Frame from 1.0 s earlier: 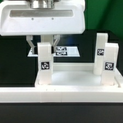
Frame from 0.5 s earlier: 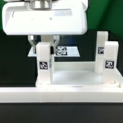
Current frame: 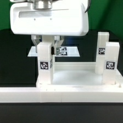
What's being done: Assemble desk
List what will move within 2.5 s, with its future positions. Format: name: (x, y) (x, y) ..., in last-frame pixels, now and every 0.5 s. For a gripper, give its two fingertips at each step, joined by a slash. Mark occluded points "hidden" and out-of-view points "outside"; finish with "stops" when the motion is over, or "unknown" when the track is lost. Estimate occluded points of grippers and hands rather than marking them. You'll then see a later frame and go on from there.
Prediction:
gripper: (42, 53)/(53, 54) (39, 47)/(60, 48) (41, 43)/(64, 43) stops

